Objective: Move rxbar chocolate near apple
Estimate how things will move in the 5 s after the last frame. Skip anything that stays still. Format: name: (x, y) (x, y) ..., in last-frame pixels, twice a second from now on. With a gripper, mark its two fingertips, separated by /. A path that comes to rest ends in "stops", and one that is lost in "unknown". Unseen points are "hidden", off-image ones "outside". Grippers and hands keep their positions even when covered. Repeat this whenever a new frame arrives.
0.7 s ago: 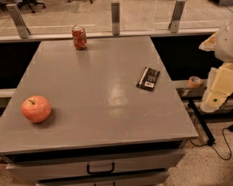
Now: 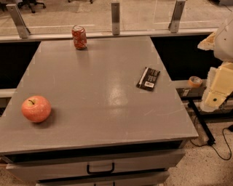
robot gripper: (198, 47)/(205, 110) (181, 51)/(201, 110) (164, 54)/(196, 110) (151, 57)/(193, 109) (142, 57)/(187, 102) (130, 58)/(180, 94) (121, 63)/(172, 89) (122, 64)/(172, 86) (124, 66)/(169, 86) (129, 71)/(165, 85) (137, 76)/(165, 85)

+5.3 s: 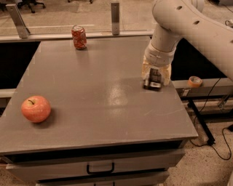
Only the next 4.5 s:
black rxbar chocolate bar: (154, 79) (141, 72) (128, 62) (124, 62) (115, 65) (92, 76) (76, 80) (67, 84) (66, 88) (66, 94)
robot gripper: (143, 78)/(166, 85) (132, 72)/(150, 78) (119, 62)/(137, 68) (115, 62)/(132, 68) (106, 66)/(124, 71) (83, 76)/(102, 82) (68, 81)/(87, 85) (60, 85)/(78, 87) (59, 89)/(77, 90) (46, 84)/(86, 91)

